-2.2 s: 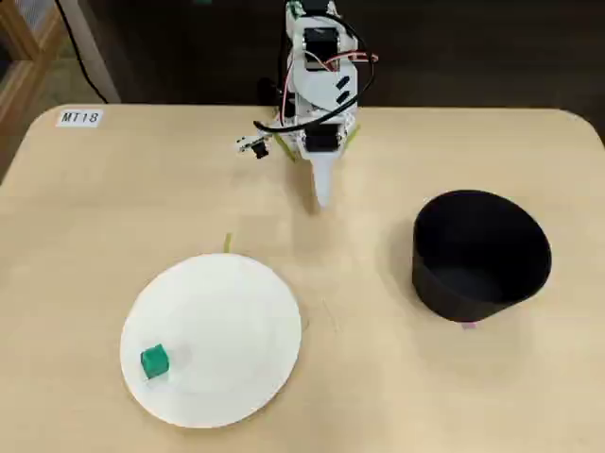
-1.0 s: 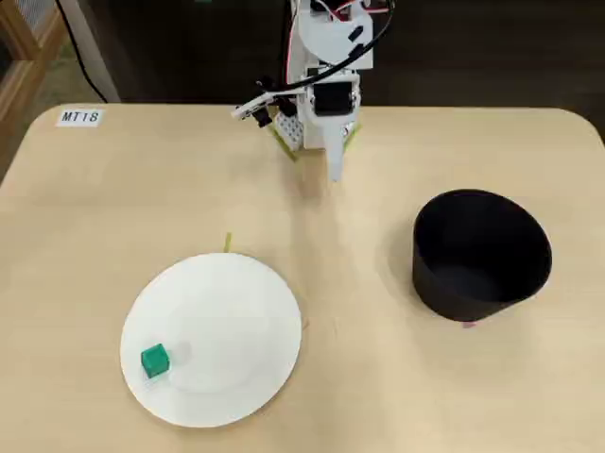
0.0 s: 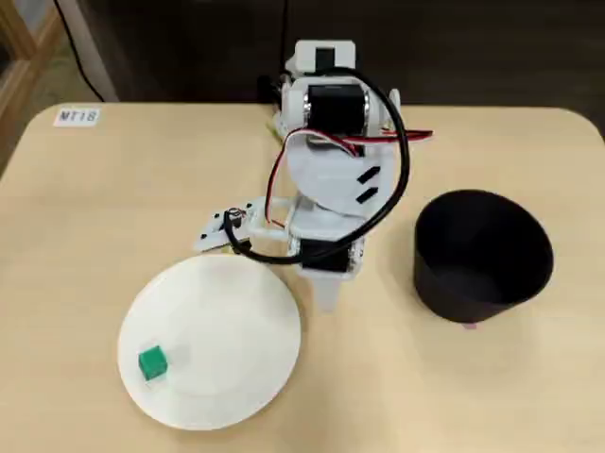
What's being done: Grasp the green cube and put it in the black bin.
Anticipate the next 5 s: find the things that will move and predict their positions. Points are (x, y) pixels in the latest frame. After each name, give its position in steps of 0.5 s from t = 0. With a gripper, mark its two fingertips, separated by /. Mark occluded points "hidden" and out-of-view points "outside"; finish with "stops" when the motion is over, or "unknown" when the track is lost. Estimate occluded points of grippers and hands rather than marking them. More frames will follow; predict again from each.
green cube: (155, 361) (155, 361) (155, 361) (155, 361) (155, 361) (155, 361) (155, 361) (155, 361) (158, 360) (154, 362) (183, 310)
white gripper: (326, 310)/(326, 305) (237, 345)/(241, 341) (179, 352)/(183, 346) (179, 346)/(185, 340) (144, 353)/(176, 339) (126, 359)/(172, 341) (133, 365)/(174, 349) (140, 371)/(176, 357) (146, 376)/(174, 360) (141, 377)/(168, 360) (171, 330)/(197, 313)

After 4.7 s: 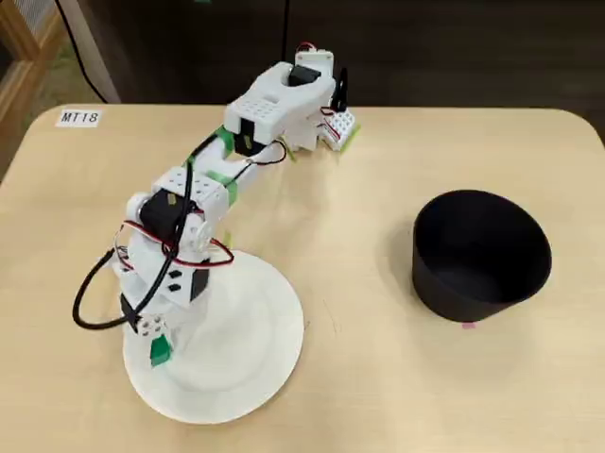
green cube: (158, 350) (200, 283) (399, 248) (436, 232) (474, 216) (485, 272) (469, 271) (462, 271) stops
white gripper: (146, 366)/(171, 348) (188, 307)/(215, 290) (423, 264)/(404, 245) (458, 245)/(436, 228) (493, 225)/(469, 212) (518, 224)/(482, 205) (383, 195)/(372, 187) (327, 186)/(326, 182) (323, 191)/(323, 188) (321, 202)/(320, 198) (319, 210)/(319, 206)

